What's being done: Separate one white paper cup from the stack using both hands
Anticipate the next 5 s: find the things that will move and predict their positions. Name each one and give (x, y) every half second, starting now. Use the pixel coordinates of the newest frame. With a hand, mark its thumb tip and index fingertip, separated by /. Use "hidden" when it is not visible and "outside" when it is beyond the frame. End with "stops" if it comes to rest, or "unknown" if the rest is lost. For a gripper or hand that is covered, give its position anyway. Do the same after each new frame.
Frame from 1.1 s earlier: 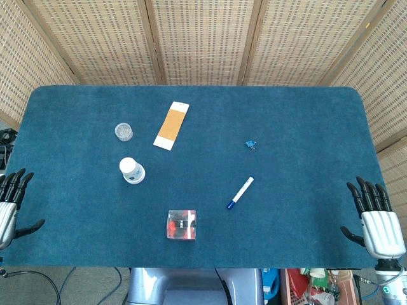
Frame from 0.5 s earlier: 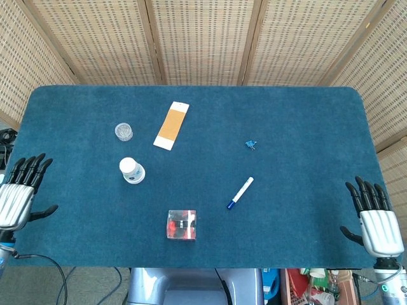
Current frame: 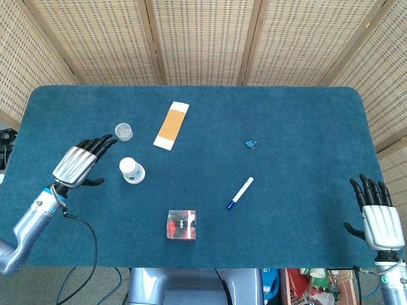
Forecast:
white paper cup with blue flower print: (132, 170) (132, 170) (132, 170) (136, 166) (163, 161) (197, 163) (211, 169) (214, 172) (216, 173) (217, 174) (212, 171)
stack of white paper cups: (133, 172) (133, 172) (133, 172) (138, 167) (166, 162) (201, 164) (215, 170) (218, 174) (219, 175) (221, 175) (226, 175)
left robot hand: (104, 180)/(117, 140) (120, 180)/(132, 151) (126, 177)/(133, 155) (130, 173)/(131, 152) (154, 168)/(152, 146) (187, 169)/(184, 147) (202, 173)/(199, 153) (206, 177)/(202, 157) (208, 179)/(204, 159) (209, 181)/(205, 160) (205, 178)/(200, 158)
right robot hand: (344, 223)/(350, 179) (345, 222)/(352, 179) (345, 222)/(352, 179) (343, 221)/(349, 178) (327, 212)/(323, 177) (289, 198)/(276, 174) (249, 191)/(234, 174) (232, 187)/(215, 172) (230, 185)/(213, 170) (232, 186)/(216, 171) (237, 186)/(222, 170)

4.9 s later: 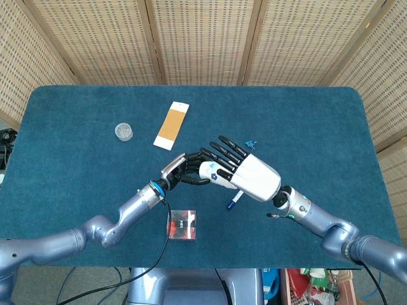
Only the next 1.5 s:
white paper cup with blue flower print: (218, 174) (180, 149) (138, 153) (121, 166)
stack of white paper cups: (221, 176) (254, 170) (282, 173) (292, 186)
left robot hand: (210, 181)/(205, 161) (172, 158)/(167, 139) (130, 159)/(129, 139) (115, 173)/(120, 152)
right robot hand: (232, 186)/(217, 171) (266, 182)/(254, 167) (284, 182)/(270, 170) (284, 193)/(266, 185)

